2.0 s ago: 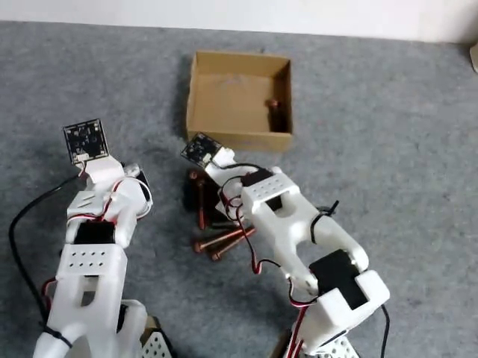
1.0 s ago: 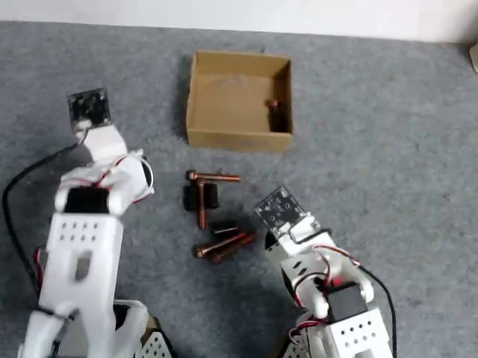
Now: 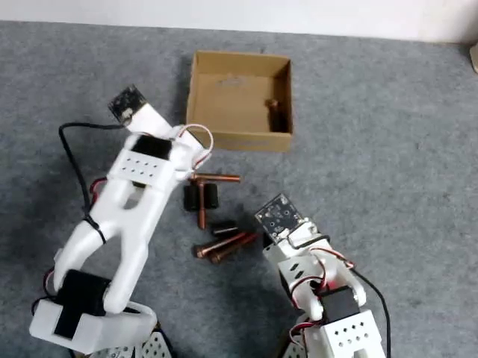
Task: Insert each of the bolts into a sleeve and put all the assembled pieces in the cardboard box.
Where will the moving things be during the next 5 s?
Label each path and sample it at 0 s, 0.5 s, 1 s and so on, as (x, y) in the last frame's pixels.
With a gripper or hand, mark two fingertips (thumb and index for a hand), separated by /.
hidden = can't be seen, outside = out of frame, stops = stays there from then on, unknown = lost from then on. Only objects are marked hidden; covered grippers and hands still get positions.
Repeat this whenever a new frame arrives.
copper bolt: (214, 177) (214, 177) (214, 177) (214, 177) (214, 177) (214, 179) (212, 180) (206, 190) (203, 173) (201, 148) (185, 114)
copper bolt: (202, 204) (202, 204) (202, 204) (202, 204) (200, 205) (197, 210) (188, 214) (186, 215) (183, 214) stops
black sleeve: (191, 198) hidden hidden hidden hidden hidden hidden (176, 211) (172, 211) (168, 212) (168, 212)
black sleeve: (211, 196) (211, 196) (211, 196) (214, 193) (216, 195) (215, 197) (216, 198) (210, 206) (201, 213) (191, 219) (191, 219)
left gripper: (179, 164)/(196, 153) (191, 177)/(218, 148) (197, 185)/(223, 153) (199, 187)/(219, 163) (200, 188)/(216, 167) (200, 188)/(212, 172) (198, 186)/(205, 174) (191, 186)/(199, 178) (193, 165)/(202, 161) (196, 138)/(207, 138) (180, 104)/(193, 105)

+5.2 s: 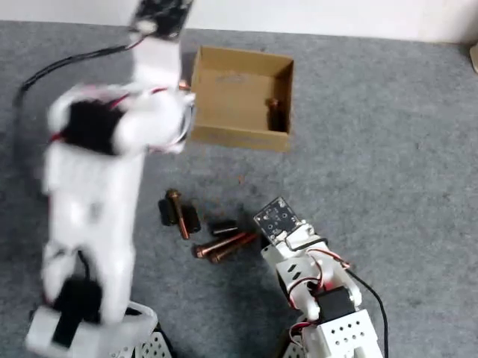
copper bolt: (180, 103) (146, 153) (167, 160) (187, 167) (199, 175) (207, 179) (206, 179) stops
black sleeve: hidden hidden hidden (217, 204) (221, 201) (225, 199) (226, 202) (213, 216) (215, 215) (218, 214) (219, 214)
left gripper: (175, 93)/(188, 94) (144, 147)/(157, 148) (163, 154)/(178, 153) (182, 161)/(198, 158) (193, 167)/(209, 163) (200, 173)/(217, 169) (199, 172)/(215, 168) (192, 165)/(208, 162) (194, 166)/(209, 163) stops
right gripper: (264, 240)/(277, 230) (257, 236)/(270, 227) (234, 225)/(248, 215) (211, 214)/(227, 203) (213, 208)/(229, 198) (217, 206)/(233, 196) (219, 209)/(234, 200) (206, 219)/(219, 207) (207, 218)/(221, 206) (209, 216)/(224, 205) (211, 217)/(225, 206)

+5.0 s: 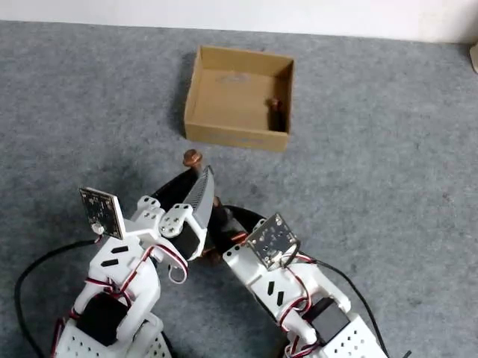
copper bolt: (203, 179) (203, 178) (203, 177) (204, 177) (209, 184) (218, 194) (226, 201) (232, 203) (234, 203) (244, 194) (267, 146)
black sleeve: (219, 214) (221, 210) (224, 206) (220, 213) (219, 211) (220, 204) (224, 198) (230, 197) (231, 196) (241, 189) (264, 141)
left gripper: (193, 169)/(209, 166) (194, 168)/(210, 166) (195, 168)/(210, 165) (195, 167)/(210, 165) (199, 171)/(222, 170) (205, 177)/(241, 178) (206, 179)/(248, 180) (201, 172)/(239, 174) (196, 169)/(216, 169) (174, 158)/(181, 154) (164, 156)/(173, 152)
right gripper: (211, 217)/(226, 206) (213, 215)/(229, 204) (216, 213)/(232, 203) (212, 217)/(227, 207) (213, 217)/(228, 205) (217, 213)/(232, 201) (221, 208)/(236, 197) (223, 204)/(238, 193) (223, 202)/(239, 192) (234, 194)/(250, 183) (257, 147)/(273, 138)

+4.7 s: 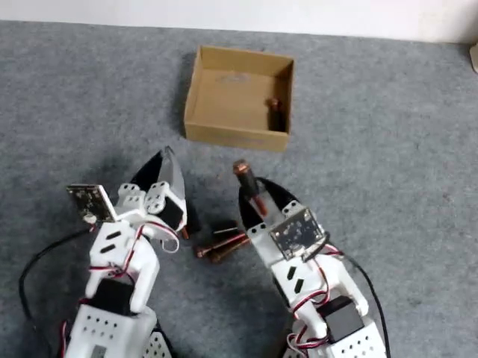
copper bolt: (251, 189) (278, 117) (275, 101) (270, 103) (264, 118) (251, 117) stops
black sleeve: (248, 183) (275, 112) (272, 92) (269, 95) (264, 115) (251, 119) stops
left gripper: (161, 151)/(168, 147) (165, 159)/(176, 156) (166, 159)/(176, 156) (167, 160)/(175, 156) (167, 160)/(175, 156) (167, 160)/(175, 156) (163, 157)/(170, 154) (163, 157)/(170, 154) (143, 150)/(152, 152) (123, 146)/(132, 149) (110, 150)/(117, 149)
right gripper: (240, 188)/(257, 177) (267, 119)/(284, 112) (266, 99)/(282, 93) (262, 100)/(279, 95) (257, 116)/(275, 111) (277, 86)/(296, 82) (279, 97)/(300, 91) (261, 222)/(288, 205) (244, 237)/(266, 214) (229, 250)/(246, 220) (218, 246)/(231, 212)
human hand: outside outside (332, 354)/(329, 340) (328, 346)/(326, 334) (321, 333)/(323, 323) outside outside outside outside outside outside

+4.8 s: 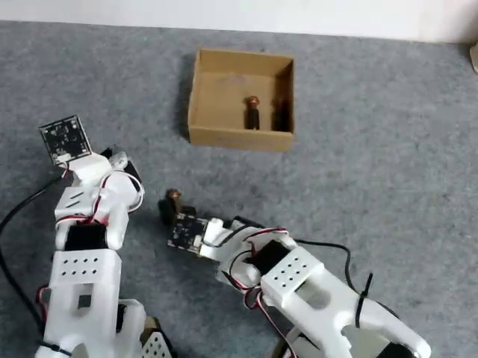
copper bolt: hidden (220, 245) (220, 243) (218, 239) (219, 242) (219, 241) (219, 241) (219, 241) (220, 244) (221, 247) (228, 257)
copper bolt: hidden hidden (234, 247) (234, 247) (234, 247) (234, 247) (234, 247) (234, 248) (234, 249) (235, 250) (241, 259)
left gripper: (110, 148)/(117, 148) (109, 152)/(117, 151) (109, 152)/(117, 151) (109, 152)/(117, 151) (109, 152)/(117, 151) (109, 152)/(117, 151) (107, 152)/(116, 152) (103, 153)/(112, 153) (99, 153)/(107, 152) (99, 153)/(107, 152) (110, 155)/(122, 153)
right gripper: (222, 250)/(236, 219) (213, 239)/(223, 201) (216, 239)/(230, 200) (214, 234)/(226, 195) (217, 238)/(226, 205) (217, 238)/(225, 209) (218, 237)/(224, 214) (219, 236)/(223, 220) (220, 236)/(225, 220) (223, 236)/(227, 221) (241, 234)/(249, 221)

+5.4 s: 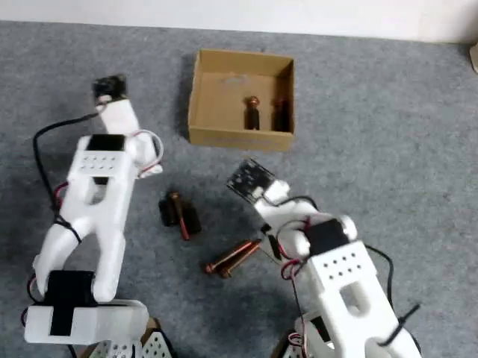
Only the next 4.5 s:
copper bolt: (180, 215) (179, 215) (178, 216) (178, 216) (178, 216) (178, 216) (178, 216) (178, 216) (177, 216) (171, 217)
black sleeve: (168, 212) (168, 212) hidden (168, 212) hidden hidden hidden hidden (151, 216) (151, 216)
black sleeve: (191, 219) (203, 222) (215, 224) stops
left gripper: (128, 160)/(146, 159) (168, 197)/(191, 197) (169, 201)/(196, 198) (163, 198)/(191, 194) (162, 204)/(189, 199) (161, 205)/(187, 200) (163, 208)/(189, 202) (160, 208)/(186, 202) (156, 207)/(179, 200) (159, 205)/(172, 201)

